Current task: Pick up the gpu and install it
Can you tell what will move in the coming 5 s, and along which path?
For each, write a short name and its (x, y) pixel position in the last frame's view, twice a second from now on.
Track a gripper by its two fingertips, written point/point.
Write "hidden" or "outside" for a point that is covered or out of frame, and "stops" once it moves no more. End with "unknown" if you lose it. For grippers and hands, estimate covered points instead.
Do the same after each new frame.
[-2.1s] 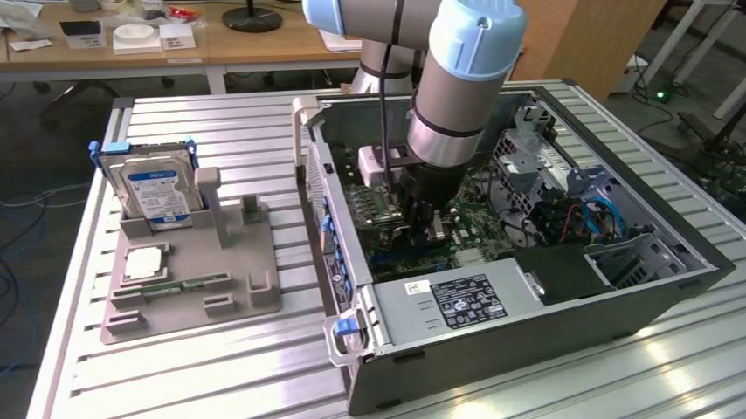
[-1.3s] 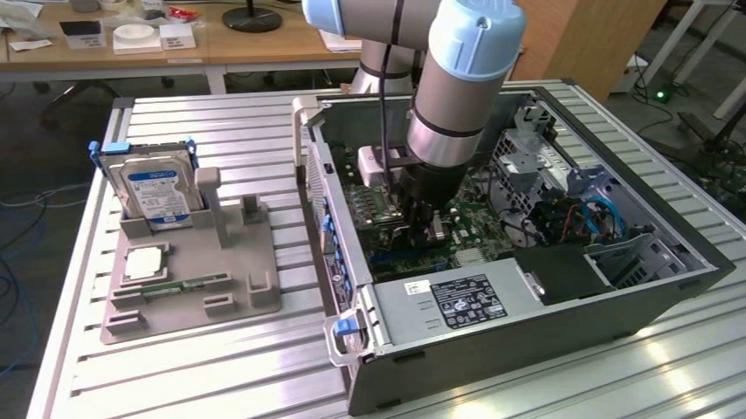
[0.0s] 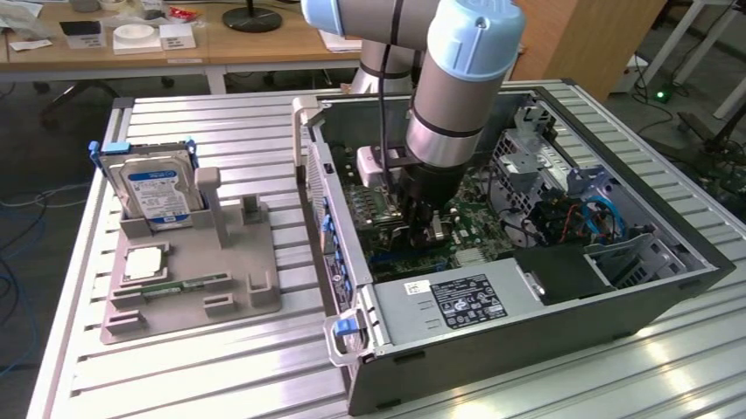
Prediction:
gripper: (405, 240)/(409, 250) (405, 240)/(409, 250) (405, 242)/(408, 252) (405, 242)/(408, 252) (404, 242)/(408, 252) (404, 242)/(408, 252) (404, 239)/(409, 253) (406, 234)/(411, 248) (408, 226)/(414, 240) (411, 219)/(417, 233) (412, 217)/(418, 231)

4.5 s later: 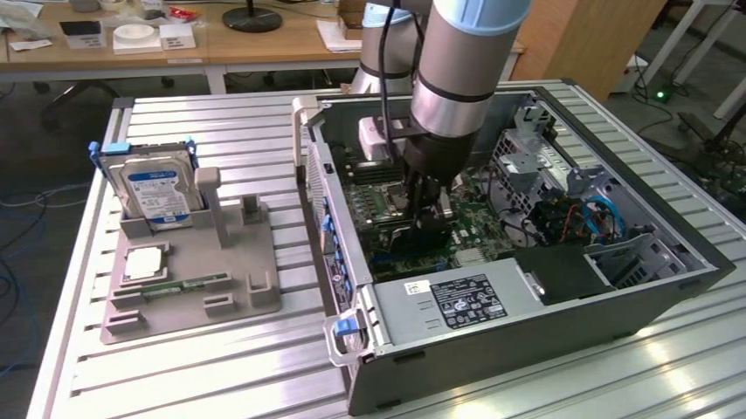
gripper: (411, 219)/(417, 233) (412, 217)/(418, 231) (414, 223)/(415, 225) (414, 224)/(415, 224) (414, 224)/(415, 224) (414, 224)/(415, 224) (412, 224)/(412, 225) (405, 226)/(405, 226) (403, 225)/(403, 225) (401, 220)/(401, 220) (391, 221)/(391, 221)

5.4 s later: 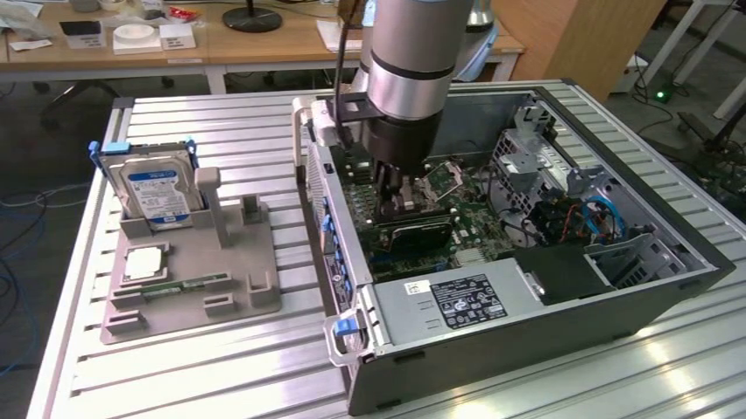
gripper: (382, 220)/(383, 221) (374, 218)/(375, 219) (364, 219)/(364, 220) (357, 220)/(357, 220) (355, 221)/(356, 222) (355, 223)/(355, 223) (353, 225)/(353, 226) (359, 227)/(359, 228) (373, 226)/(374, 227) stops

